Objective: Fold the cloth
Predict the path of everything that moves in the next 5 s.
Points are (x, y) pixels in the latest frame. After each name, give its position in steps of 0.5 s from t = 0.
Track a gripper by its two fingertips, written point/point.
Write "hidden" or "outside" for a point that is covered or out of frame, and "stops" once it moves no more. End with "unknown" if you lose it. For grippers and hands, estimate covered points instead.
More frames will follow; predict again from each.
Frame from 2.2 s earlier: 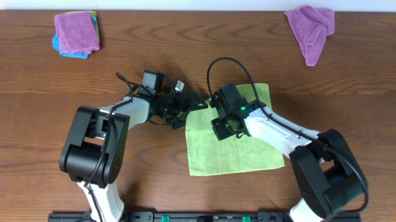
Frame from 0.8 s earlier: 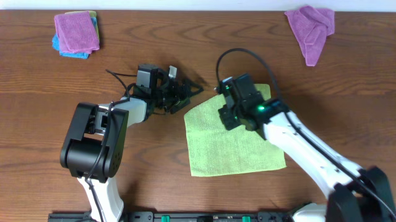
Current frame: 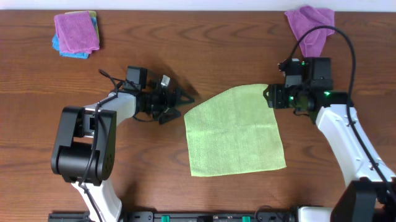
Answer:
green cloth: (233, 133) (233, 133) (234, 132) (234, 130) (229, 128) (224, 127) (218, 124) (210, 120) (210, 120) (211, 120) (214, 119)
robot's left gripper: (180, 115)/(193, 102) (186, 129)/(198, 112) (193, 119)/(204, 106) (193, 103)/(205, 92) (194, 94)/(204, 82) (199, 100)/(209, 90) (178, 96)/(191, 87) (165, 88)/(184, 83) (155, 96)/(174, 91) (162, 100)/(178, 96) (177, 95)/(189, 92)
robot's right gripper: (264, 93)/(280, 93) (263, 92)/(278, 92) (261, 94)/(274, 94) (261, 100)/(274, 100) (260, 101)/(273, 100) (260, 101)/(273, 100) (259, 106)/(272, 105) (248, 106)/(261, 103) stops

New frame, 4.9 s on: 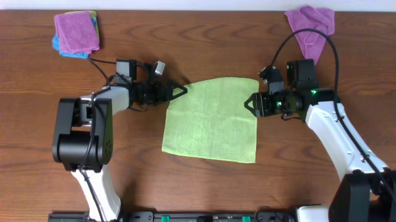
green cloth: (213, 120) (217, 118) (216, 115) (216, 115) (216, 115) (216, 115) (216, 115) (216, 115) (216, 116) (217, 124) (219, 131)
robot's left gripper: (174, 96)/(186, 92) (185, 85)/(193, 81) (189, 69)/(194, 66) (189, 75)/(193, 72) (179, 64)/(191, 64) (168, 53)/(189, 58) (191, 79)/(197, 82) (196, 70)/(196, 70) (195, 80)/(195, 80) (187, 99)/(188, 99) (187, 110)/(187, 110)
robot's right gripper: (245, 104)/(259, 102) (246, 104)/(259, 102) (246, 104)/(259, 102) (250, 104)/(252, 104) (254, 101)/(254, 101) (254, 94)/(254, 94) (275, 87)/(275, 87) (287, 86)/(287, 86) stops

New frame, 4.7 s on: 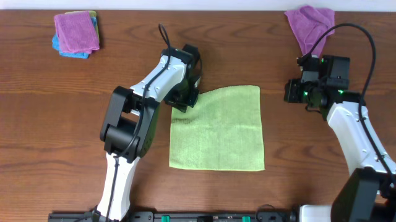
green cloth: (218, 131) (220, 131) (220, 131) (220, 131) (220, 131) (220, 131) (218, 130) (211, 126) (201, 123) (191, 120) (194, 119)
robot's left gripper: (185, 111)/(185, 111) (190, 102)/(191, 102) (185, 82)/(185, 82) (172, 97)/(174, 97) (186, 104)/(187, 104) (186, 106)/(186, 106) (187, 106)/(188, 106) (171, 92)/(172, 92) (160, 90)/(161, 90) (162, 98)/(163, 98) (165, 99)/(166, 99)
robot's right gripper: (286, 86)/(286, 86) (285, 87)/(285, 87) (280, 91)/(280, 91) (274, 104)/(274, 104) (260, 94)/(260, 94) (254, 100)/(254, 100) (251, 104)/(251, 104) (227, 101)/(227, 101) (219, 88)/(219, 88) (224, 86)/(224, 86) (230, 83)/(230, 83)

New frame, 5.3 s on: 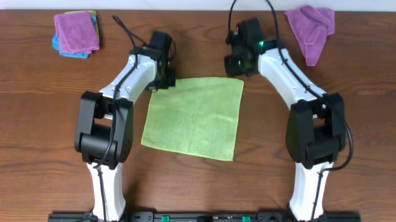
green cloth: (194, 117) (194, 117) (194, 117) (194, 117) (194, 117) (194, 117) (194, 117) (194, 115) (195, 106) (200, 99) (199, 94)
robot's left gripper: (164, 85)/(164, 85) (149, 71)/(149, 71) (136, 95)/(137, 95) (135, 121)/(136, 121) (139, 131)/(146, 128) (141, 136)/(149, 132) (143, 137)/(148, 135) (148, 133)/(149, 133) (147, 110)/(148, 110) (162, 88)/(162, 88) (160, 79)/(161, 78)
robot's right gripper: (231, 69)/(231, 69) (237, 71)/(237, 71) (252, 110)/(252, 110) (234, 157)/(236, 157) (234, 160)/(245, 160) (227, 153)/(237, 154) (226, 153)/(234, 153) (230, 154)/(230, 154) (227, 128)/(227, 128) (241, 114)/(241, 114) (243, 90)/(243, 90)

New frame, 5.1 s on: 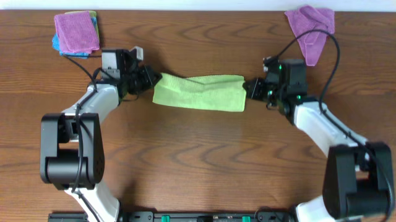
green cloth: (199, 93) (200, 86) (197, 88) (197, 88) (197, 88) (197, 88) (197, 89) (197, 89) (198, 89) (200, 88) (208, 85)
robot's left gripper: (160, 76)/(160, 75) (160, 73)/(160, 72) (155, 82)/(155, 82) (146, 89)/(159, 82) (150, 64)/(150, 64) (164, 75)/(164, 75) (163, 88)/(163, 88) (163, 88)/(163, 88) (163, 88)/(163, 88) (166, 89)/(166, 89) (188, 91)/(188, 91)
robot's right gripper: (244, 85)/(244, 85) (244, 78)/(244, 78) (243, 85)/(243, 85) (237, 86)/(249, 90) (244, 76)/(244, 76) (247, 79)/(247, 79) (239, 84)/(258, 85) (232, 91)/(246, 95) (224, 88)/(234, 91) (233, 88)/(233, 88) (218, 72)/(218, 72)

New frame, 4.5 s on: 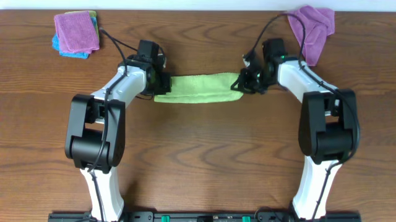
green cloth: (200, 88) (208, 85) (208, 85) (204, 87) (198, 90) (195, 91) (194, 90) (194, 90) (194, 90) (194, 90) (191, 90)
robot's left gripper: (166, 89)/(166, 89) (188, 91)/(188, 91) (187, 79)/(187, 79) (151, 47)/(151, 47) (147, 63)/(148, 63) (147, 65)/(148, 65) (137, 79)/(141, 79) (146, 107)/(167, 100) (161, 105)/(178, 97) (168, 102)/(184, 94) (174, 101)/(189, 92)
robot's right gripper: (233, 88)/(233, 88) (218, 72)/(218, 72) (215, 76)/(215, 76) (209, 79)/(209, 79) (196, 92)/(196, 92) (164, 102)/(174, 97) (180, 82)/(184, 80) (209, 75)/(209, 75) (214, 85)/(214, 85) (220, 85)/(220, 85) (213, 92)/(213, 92)

